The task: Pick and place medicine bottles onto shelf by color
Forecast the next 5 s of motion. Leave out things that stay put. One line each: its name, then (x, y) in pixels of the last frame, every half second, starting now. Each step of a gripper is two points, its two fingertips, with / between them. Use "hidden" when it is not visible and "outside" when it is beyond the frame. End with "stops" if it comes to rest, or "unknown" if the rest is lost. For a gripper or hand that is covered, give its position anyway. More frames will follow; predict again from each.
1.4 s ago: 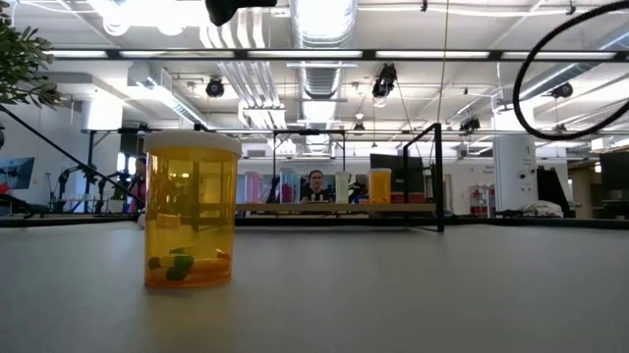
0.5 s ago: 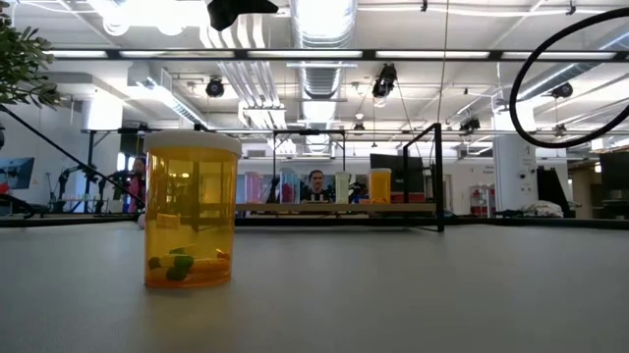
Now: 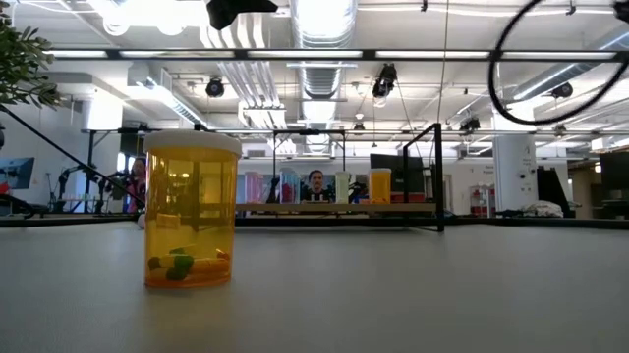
pale yellow-green medicine bottle: hidden hidden (391, 134) (389, 144) (383, 159) (364, 168) (352, 179) (350, 181) (348, 184) (346, 182) (343, 179)
robot's left gripper: (277, 4)/outside (265, 3)/outside outside outside outside outside (261, 4)/outside stops
robot's right gripper: outside (524, 80)/(545, 88) (397, 97)/(412, 104) (383, 122)/(393, 127) (385, 141)/(392, 145) (362, 155)/(367, 157) (350, 167)/(355, 167) (348, 175)/(353, 176) (342, 176)/(347, 177) (338, 176)/(344, 176) (334, 168)/(340, 169)

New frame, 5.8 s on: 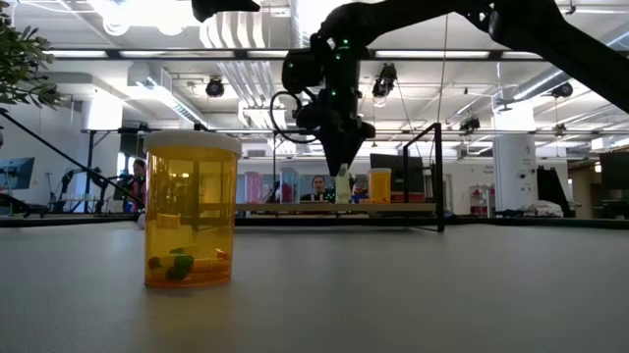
robot's left gripper: (260, 5)/outside (260, 5)/outside (260, 4)/outside (260, 4)/outside (260, 5)/outside (254, 20)/(259, 9) (166, 92)/(167, 85) (159, 151)/(155, 152) (153, 185)/(151, 186) (164, 203)/(163, 205) (159, 224)/(158, 225)
robot's right gripper: (335, 172)/(341, 173) (332, 173)/(338, 174) (331, 173)/(338, 175) (335, 173)/(343, 174) (335, 155)/(346, 158) (345, 83)/(357, 92) (366, 56)/(376, 67) (372, 67)/(381, 77) (378, 79)/(387, 87) stops

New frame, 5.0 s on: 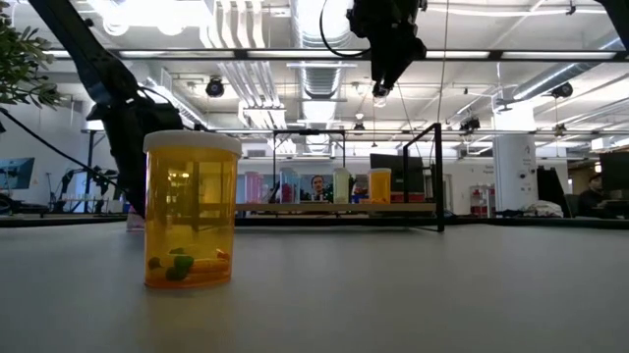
pink medicine bottle: (141, 219) (141, 218) (146, 197) (157, 153) (171, 81) hidden hidden hidden hidden hidden hidden
robot's left gripper: (159, 224)/(158, 225) (157, 225)/(158, 225) (162, 212)/(164, 212) (165, 165)/(169, 164) (180, 65)/(184, 62) outside outside outside outside outside outside
robot's right gripper: (377, 79)/(387, 88) (377, 79)/(387, 88) (383, 75)/(392, 84) (386, 68)/(396, 77) (351, 57)/(362, 67) outside outside outside outside outside outside

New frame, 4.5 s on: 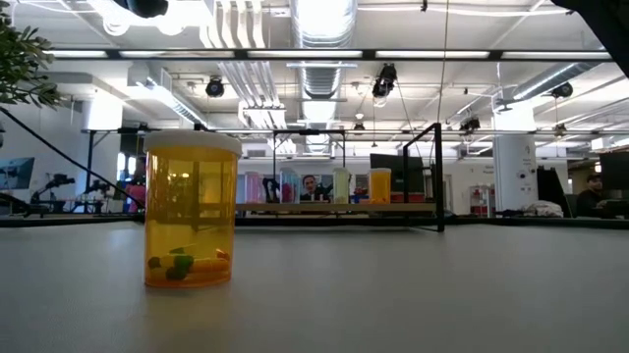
pink medicine bottle: hidden hidden hidden hidden hidden hidden hidden (332, 39) (328, 49) (323, 58) (320, 60)
robot's left gripper: outside outside outside outside outside outside outside (308, 36)/(306, 21) (305, 60)/(305, 51) (305, 71)/(307, 67) (305, 64)/(309, 61)
robot's right gripper: outside outside outside outside outside outside (331, 18)/(336, 28) (337, 31)/(342, 39) (338, 44)/(344, 52) (331, 55)/(338, 62) (324, 50)/(330, 58)

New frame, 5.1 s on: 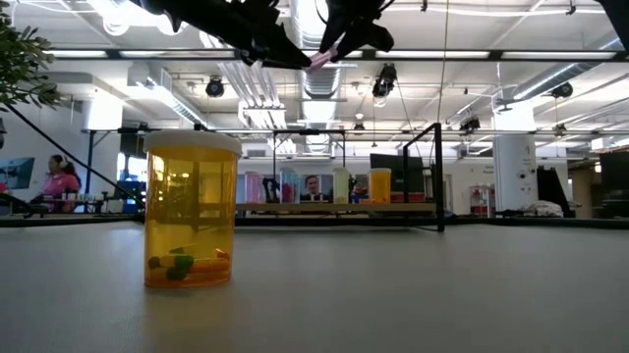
pink medicine bottle: (319, 60) (314, 61) (311, 67) (310, 68) (306, 58) (296, 34) (287, 11) (284, 0) hidden hidden (248, 22)
robot's left gripper: (305, 62)/(309, 60) (311, 66)/(315, 64) (312, 69)/(315, 68) (312, 70)/(314, 69) (314, 66)/(318, 62) (310, 32)/(312, 25) outside outside outside outside (250, 19)/(250, 10)
robot's right gripper: (324, 52)/(331, 59) (318, 52)/(325, 59) (315, 60)/(322, 67) (314, 54)/(323, 63) (329, 20)/(340, 34) (342, 17)/(347, 29) outside outside outside outside/(305, 13) (318, 15)/(321, 29)

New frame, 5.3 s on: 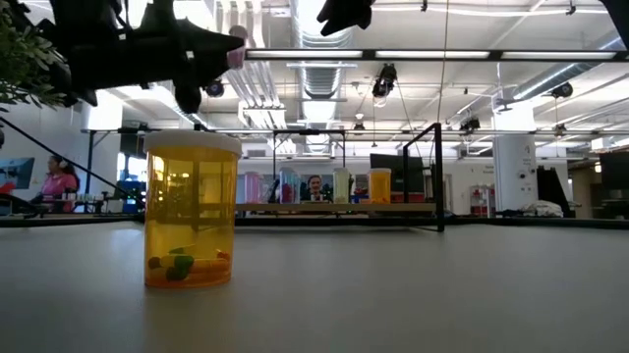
pink medicine bottle: (237, 47) (233, 0) hidden hidden hidden hidden (263, 3) (267, 6) (273, 12) (281, 20) (282, 22)
robot's left gripper: (241, 48)/(240, 38) outside outside outside outside outside (276, 3)/outside (276, 4)/outside (278, 13)/outside (280, 30)/(280, 6) (278, 45)/(278, 21)
robot's right gripper: (321, 20)/(324, 33) (279, 3)/(281, 20) outside outside outside outside/(256, 2) outside/(259, 12) (261, 10)/(264, 22) (268, 22)/(271, 32) (282, 33)/(283, 41) (290, 39)/(292, 46)

